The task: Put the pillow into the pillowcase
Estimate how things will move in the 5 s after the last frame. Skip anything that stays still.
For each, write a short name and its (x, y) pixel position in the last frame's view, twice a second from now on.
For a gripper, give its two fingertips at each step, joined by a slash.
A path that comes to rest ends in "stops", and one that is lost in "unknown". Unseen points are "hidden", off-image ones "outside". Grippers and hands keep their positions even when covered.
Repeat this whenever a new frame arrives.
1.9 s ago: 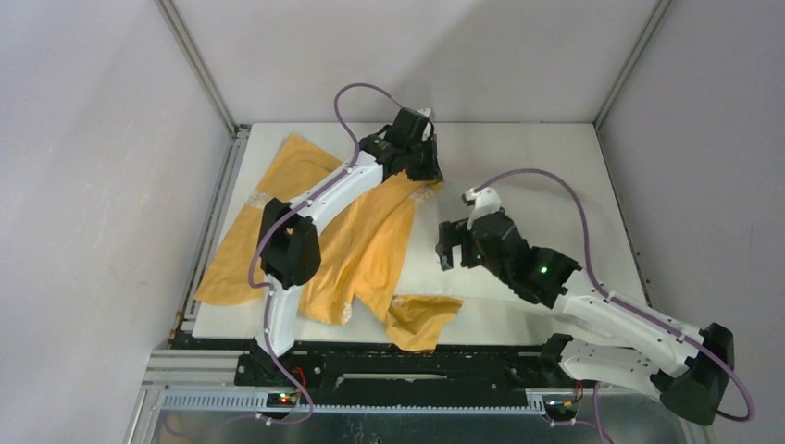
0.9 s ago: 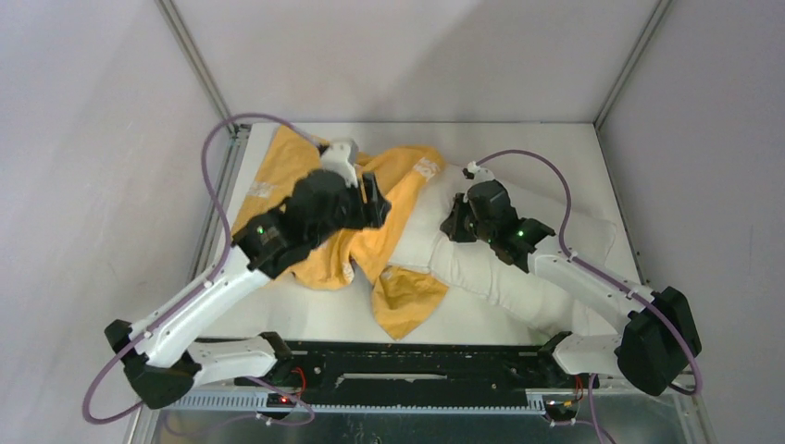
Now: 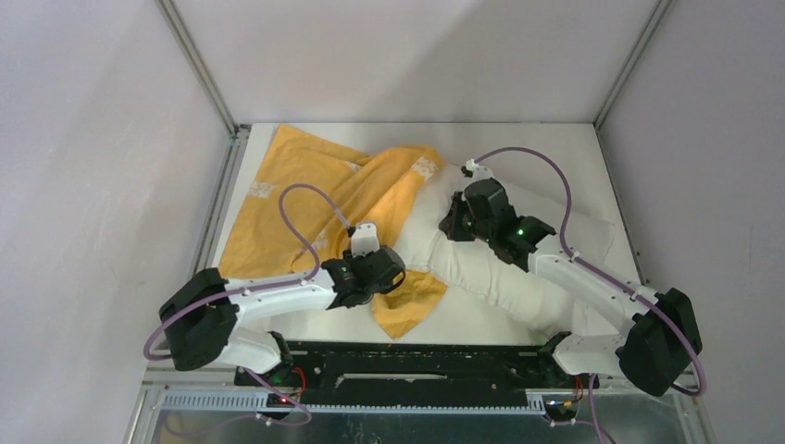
white pillow: (503, 249) (500, 242) (493, 227) (493, 226) (493, 223) (495, 234) (493, 243) (492, 252) stops
blue and yellow pillowcase: (331, 223) (327, 227) (318, 235) (317, 234) (319, 230) (360, 270) (384, 286) (391, 266) (394, 254) stops
robot's left gripper: (366, 276)/(385, 273) (418, 276)/(418, 276) (420, 283)/(420, 283) (418, 281)/(418, 281) (418, 265)/(418, 265) (442, 191)/(442, 191) (455, 192)/(465, 196) (406, 193)/(434, 197) (368, 215)/(393, 215) (325, 227)/(348, 221) (311, 244)/(327, 238)
robot's right gripper: (442, 225)/(442, 225) (442, 224)/(442, 224) (430, 225)/(442, 225) (454, 252)/(493, 245) (467, 253)/(478, 251) (459, 202)/(459, 202) (451, 203)/(451, 203) (480, 195)/(480, 195) stops

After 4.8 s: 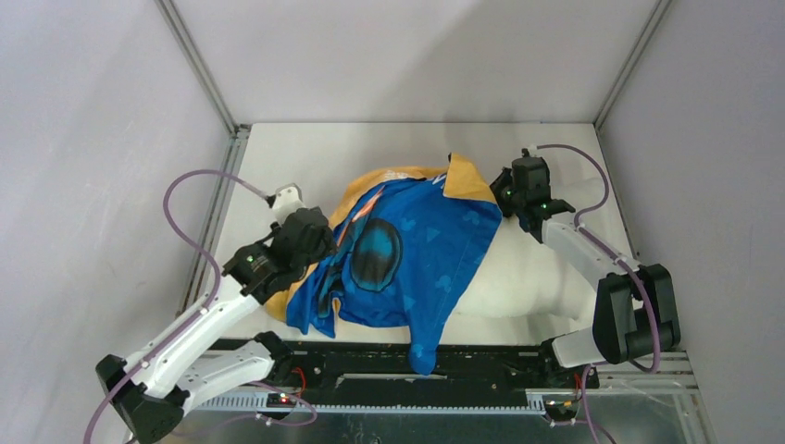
white pillow: (493, 258) (493, 258) (496, 259) (500, 258) (497, 249) (465, 249) (458, 245) (452, 241) (446, 238) stops
blue and yellow pillowcase: (392, 254) (386, 254) (383, 254) (378, 252) (359, 237) (337, 211) (337, 206) (338, 203) (337, 201) (329, 214) (326, 217)
robot's left gripper: (309, 243)/(330, 236) (312, 230)/(312, 230) (301, 120)/(322, 110) (378, 190)/(413, 194) (397, 229)/(397, 229) (359, 190)/(372, 189) (364, 211)/(399, 218) (386, 218)/(387, 219) (426, 196)/(426, 196) (415, 225)/(415, 225) (418, 218)/(418, 218)
robot's right gripper: (476, 198)/(476, 198) (475, 199)/(475, 199) (467, 202)/(467, 202) (485, 181)/(511, 194) (521, 211)/(554, 224) (471, 226)/(498, 233) (492, 234)/(529, 242) (493, 255)/(517, 259) (473, 236)/(473, 236) (455, 236)/(469, 236) (422, 261)/(457, 244)

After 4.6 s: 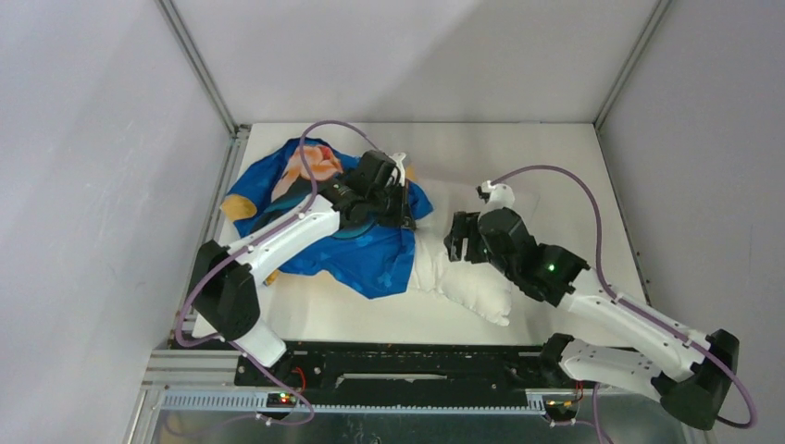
white pillow: (442, 240) (442, 238) (437, 237) (431, 230) (440, 229) (444, 226) (449, 222) (452, 222) (452, 225) (442, 223) (442, 220)
blue and yellow pillowcase: (326, 217) (326, 217) (329, 214) (346, 197) (356, 179) (362, 173) (371, 167) (371, 164) (364, 167) stops
robot's left gripper: (414, 225)/(414, 225) (419, 218)/(419, 218) (416, 211)/(419, 211) (353, 120)/(380, 122) (329, 233)/(342, 232) (321, 213)/(336, 205) (319, 199)/(331, 194) (335, 195)/(335, 195) (389, 195)/(389, 195) (369, 185)/(376, 186) (335, 246)/(363, 241)
robot's right gripper: (446, 240)/(474, 237) (414, 262)/(449, 244) (421, 252)/(423, 251) (434, 212)/(434, 212) (434, 193)/(434, 193) (437, 187)/(437, 187) (446, 183)/(446, 184) (450, 181)/(450, 182) (447, 179)/(447, 179) (452, 189)/(452, 189) (451, 186)/(451, 186)

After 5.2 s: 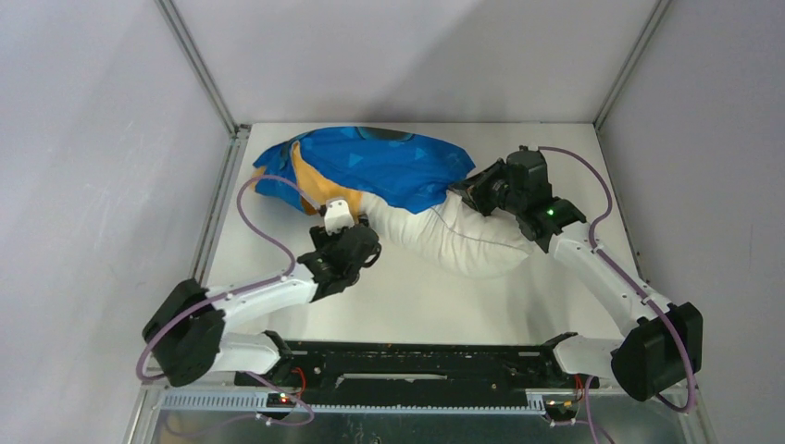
white pillow: (442, 220) (442, 220) (446, 225) (454, 224) (461, 214) (468, 212) (494, 229) (499, 242) (484, 249) (486, 254) (486, 255)
blue and yellow pillowcase: (363, 172) (365, 170) (340, 174) (333, 193) (347, 205) (355, 204) (386, 211) (379, 233) (342, 264) stops
robot's left gripper: (334, 242)/(364, 234) (330, 225)/(345, 219) (337, 204)/(337, 204) (391, 198)/(391, 198) (384, 188)/(384, 188) (386, 183)/(386, 183) (410, 158)/(410, 158) (441, 162)/(441, 162) (440, 182)/(449, 183) (338, 206)/(369, 205) (338, 233)/(347, 233)
robot's right gripper: (451, 186)/(452, 186) (452, 186)/(452, 187) (455, 185)/(455, 185) (461, 182)/(461, 183) (471, 125)/(503, 139) (492, 187)/(533, 192) (474, 163)/(474, 163) (491, 194)/(491, 194) (484, 200)/(484, 200) (498, 201)/(498, 201) (498, 201)/(498, 202)

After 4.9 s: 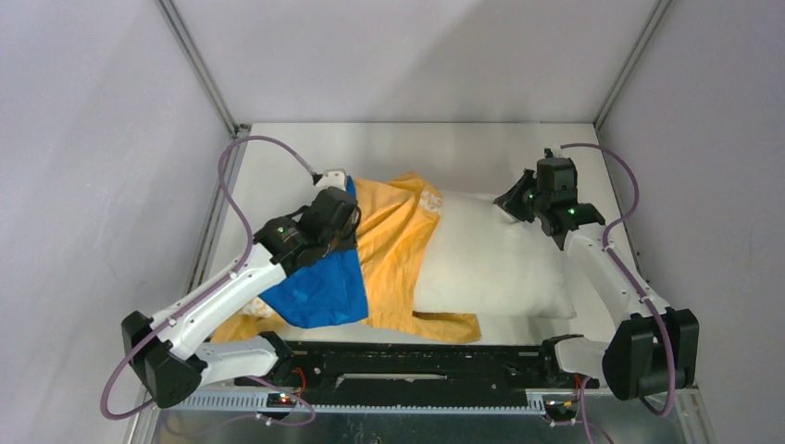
white pillow: (486, 255) (486, 255) (486, 255) (486, 255) (476, 250) (462, 245) (459, 245) (459, 244) (445, 243) stops
blue and yellow pillowcase: (348, 265) (336, 252) (337, 255) (339, 258) (332, 244) (322, 230) (319, 228) (321, 226) (321, 223) (321, 219) (326, 215)
robot's left gripper: (340, 234)/(352, 233) (290, 171)/(290, 171) (273, 106)/(298, 95) (362, 189)/(393, 191) (396, 224)/(403, 225) (376, 187)/(382, 188) (367, 193)/(389, 197) (379, 205)/(379, 205) (421, 198)/(421, 198) (398, 211)/(398, 211) (401, 200)/(401, 200)
robot's right gripper: (498, 202)/(498, 202) (500, 203)/(500, 204) (500, 204)/(500, 204) (490, 190)/(519, 204) (499, 225)/(537, 236) (473, 231)/(510, 239) (493, 243)/(529, 253) (486, 245)/(512, 252) (472, 247)/(473, 247) (441, 249)/(478, 241) (438, 257)/(456, 251)

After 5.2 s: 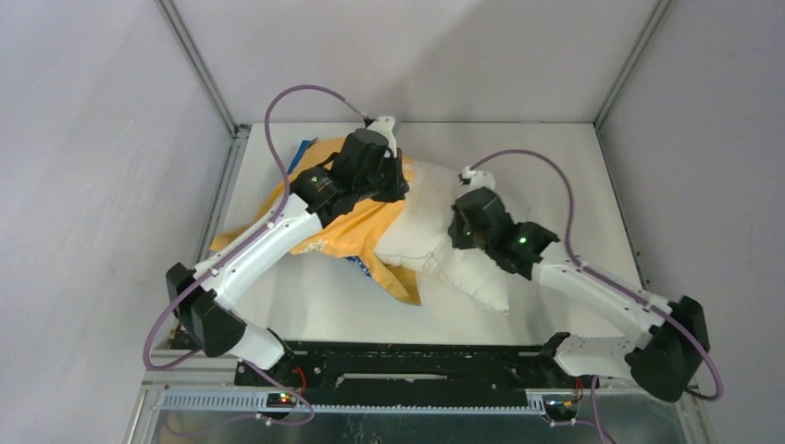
white pillow: (442, 235) (444, 236) (446, 239) (446, 239) (442, 264) (456, 252) (460, 235) (458, 227) (456, 221) (451, 210) (444, 202)
blue and yellow pillowcase: (329, 213) (326, 223) (324, 228) (322, 222) (309, 234) (335, 235) (343, 222) (343, 213) (343, 206) (349, 198) (358, 190)
robot's left gripper: (409, 188)/(409, 188) (405, 201)/(429, 205) (358, 274)/(383, 278) (383, 283)/(385, 283) (426, 186)/(426, 186) (415, 157)/(415, 157) (429, 141)/(429, 141) (420, 144)/(448, 143) (395, 177)/(429, 181) (418, 175)/(418, 175) (464, 163)/(464, 163)
robot's right gripper: (450, 231)/(451, 231) (449, 219)/(449, 219) (446, 225)/(447, 225) (448, 227)/(448, 227) (437, 231)/(438, 231) (447, 185)/(484, 186) (499, 195)/(538, 198) (469, 225)/(500, 232) (480, 215)/(509, 226) (478, 216)/(496, 225) (473, 185)/(474, 185)

